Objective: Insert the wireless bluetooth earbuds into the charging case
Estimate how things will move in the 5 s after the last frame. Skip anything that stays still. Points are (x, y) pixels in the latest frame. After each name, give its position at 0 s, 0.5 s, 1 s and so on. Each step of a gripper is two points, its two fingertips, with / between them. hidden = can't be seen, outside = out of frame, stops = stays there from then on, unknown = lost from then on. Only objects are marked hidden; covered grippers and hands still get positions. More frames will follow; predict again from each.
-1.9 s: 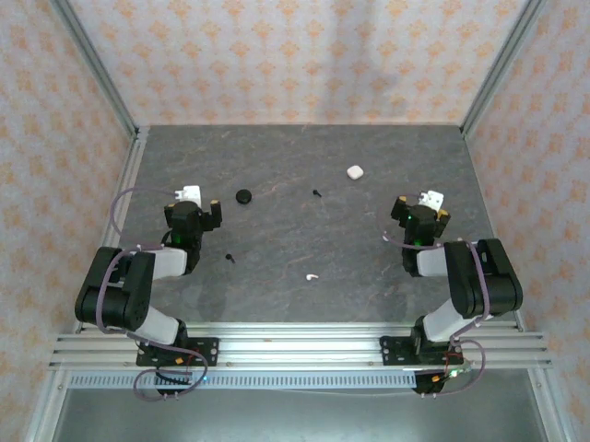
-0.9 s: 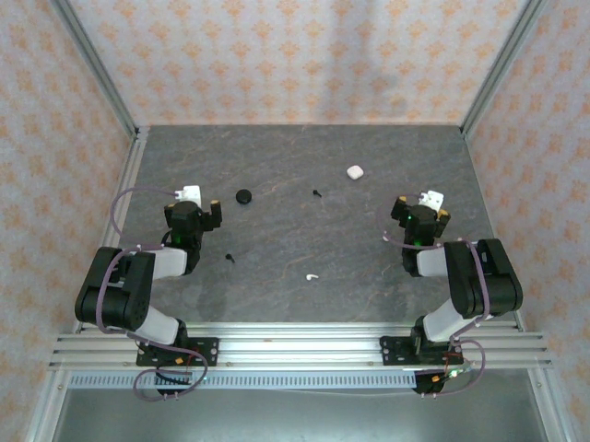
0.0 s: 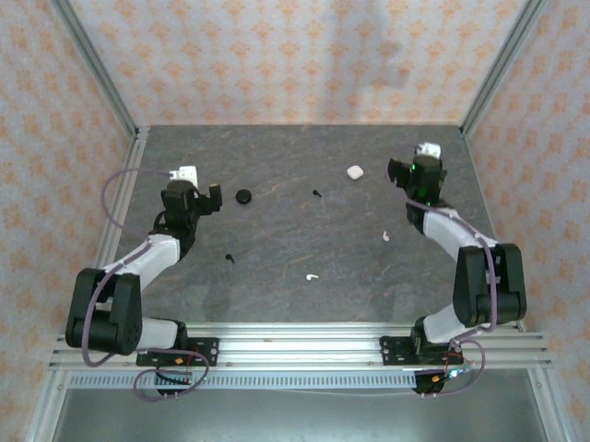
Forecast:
white charging case: (355, 172) (355, 172) (355, 172) (355, 172) (354, 172) (352, 174) (354, 197) (347, 232) (332, 242) stops
robot's left gripper: (179, 189)/(212, 187) (211, 190)/(243, 191) (226, 198)/(256, 200) (229, 197)/(259, 199) (231, 200)/(260, 202) (234, 198)/(263, 200) (231, 196)/(261, 199) (227, 209)/(257, 213) (224, 215)/(254, 218) (231, 223)/(260, 225) (244, 233)/(273, 238)
robot's right gripper: (397, 163)/(429, 170) (349, 152)/(378, 153) (341, 174)/(367, 172) (343, 177)/(366, 171) (343, 176)/(359, 171) (344, 176)/(355, 175) (346, 194)/(357, 195) (338, 240)/(351, 246) (316, 231)/(338, 241) (324, 238)/(347, 247) (323, 224)/(345, 225)

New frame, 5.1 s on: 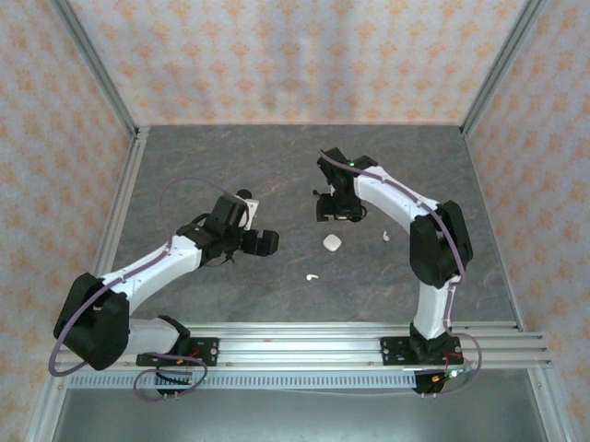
white charging case: (332, 242) (332, 242) (325, 243) (317, 244) (312, 244) (312, 244) hidden hidden hidden hidden (316, 240)
robot's left gripper: (246, 235)/(275, 240) (250, 231)/(277, 236) (251, 226)/(277, 232) (249, 226)/(275, 232) (252, 228)/(276, 234) (251, 232)/(276, 237) (239, 229)/(264, 227) (231, 231)/(256, 224) (230, 233)/(255, 227) stops
robot's right gripper: (325, 220)/(345, 220) (343, 235)/(353, 235) (343, 244)/(351, 244) (328, 250)/(335, 250) (317, 245)/(325, 246) (308, 229)/(323, 218) (312, 247)/(315, 225) (313, 251)/(313, 230) (310, 248)/(310, 228) (310, 247)/(314, 235) (311, 247)/(319, 238)

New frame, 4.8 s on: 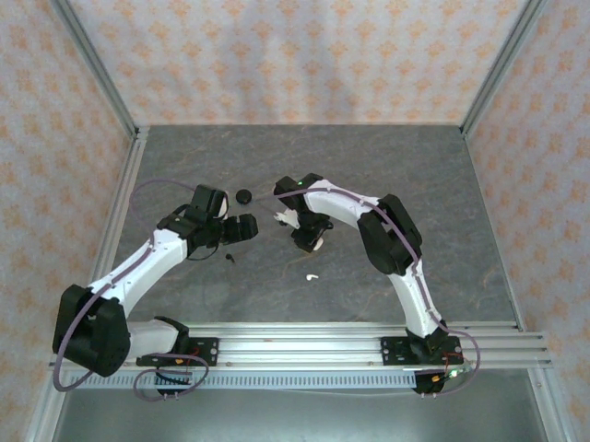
white charging case: (315, 243) (317, 235) (305, 202) (302, 190) (301, 187) hidden hidden hidden (290, 178) (290, 179) (293, 183)
robot's left gripper: (227, 234)/(253, 228) (223, 224)/(252, 220) (249, 209)/(273, 216) (276, 191)/(294, 200) (292, 184)/(306, 192) (305, 181)/(311, 184) (303, 180)/(307, 182) (295, 177)/(298, 178) (294, 177)/(298, 179) (293, 177)/(297, 180) (276, 184)/(289, 192)
robot's right gripper: (311, 248)/(318, 237) (311, 235)/(322, 232) (297, 196)/(307, 200) (299, 180)/(308, 187) (299, 183)/(308, 191) (298, 179)/(307, 187) (301, 167)/(314, 180) (300, 162)/(309, 178) (285, 170)/(294, 184) (286, 172)/(291, 178) (293, 175)/(301, 179)

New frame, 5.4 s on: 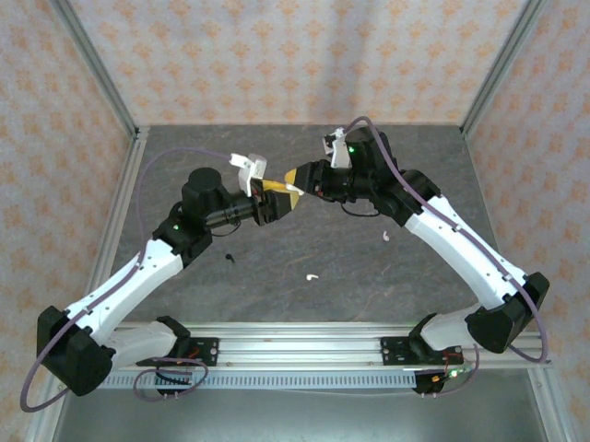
white charging case: (294, 188) (291, 184) (292, 178) (293, 173) (293, 170) (293, 169) (292, 171) (293, 172) (290, 172) stops
robot's left gripper: (288, 187)/(297, 194) (294, 184)/(299, 188) (296, 183)/(298, 184) (294, 178)/(296, 179) (297, 179)/(299, 179) (298, 177)/(299, 178) (295, 181)/(300, 183) (263, 177)/(280, 182) (277, 183)/(288, 193) (284, 174)/(288, 177) (287, 177)/(287, 177)
robot's right gripper: (292, 180)/(300, 184) (289, 178)/(296, 182) (285, 174)/(296, 181) (304, 163)/(314, 170) (296, 162)/(302, 169) (294, 167)/(298, 171) (294, 173)/(297, 174) (298, 169)/(301, 169) (291, 171)/(293, 170) stops

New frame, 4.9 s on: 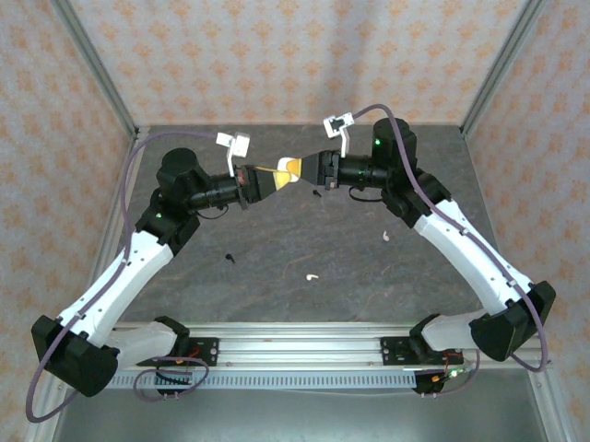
white charging case: (289, 169) (280, 180) (278, 185) (275, 194) (262, 208) (249, 222) (240, 230) (238, 231) (240, 232) stops
robot's left gripper: (287, 176)/(287, 176) (278, 185)/(278, 186) (276, 192)/(276, 193) (272, 202)/(272, 202) (262, 211)/(262, 211) (250, 229)/(250, 229) (240, 237)/(240, 238) stops
robot's right gripper: (290, 167)/(293, 166) (282, 177)/(288, 175) (283, 176)/(291, 174) (283, 177)/(292, 176) (306, 210)/(319, 210) (300, 264)/(313, 259) (303, 277)/(312, 267) (304, 283)/(314, 272) (310, 281)/(315, 274) (315, 272)/(323, 268) (310, 263)/(323, 262)

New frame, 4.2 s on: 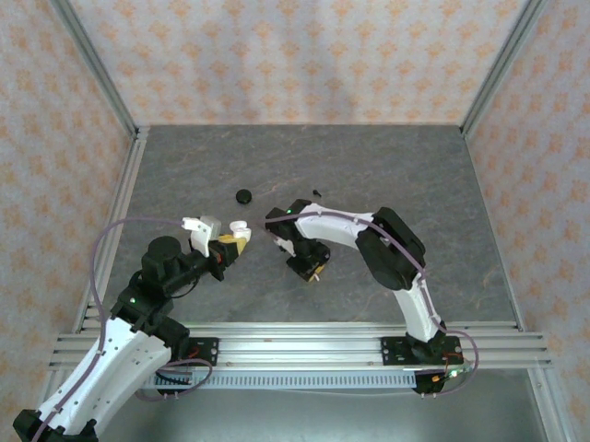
white charging case: (241, 232) (242, 233) (244, 233) (246, 234) (246, 234) (246, 234) (248, 231) (252, 232) (258, 228) (267, 222) (275, 219)
white earbud: (316, 276) (316, 275) (316, 274) (316, 273) (316, 273) (316, 273) (316, 273) (313, 260) (303, 231) (287, 217) hidden
robot's left gripper: (241, 239)/(241, 239) (242, 240)/(243, 240) (243, 239)/(243, 239) (245, 240)/(246, 240) (245, 240)/(246, 240) (245, 240)/(246, 240) (247, 239)/(248, 239) (251, 240)/(251, 240) (257, 237)/(257, 238) (263, 228)/(263, 228) (274, 225)/(274, 225)
robot's right gripper: (312, 277)/(318, 272) (312, 271)/(322, 268) (311, 260)/(325, 260) (311, 258)/(323, 261) (310, 265)/(322, 267) (311, 269)/(322, 271) (316, 269)/(320, 270) (314, 255)/(316, 255) (301, 221)/(303, 221) (289, 202)/(292, 201) (276, 202)/(279, 199)

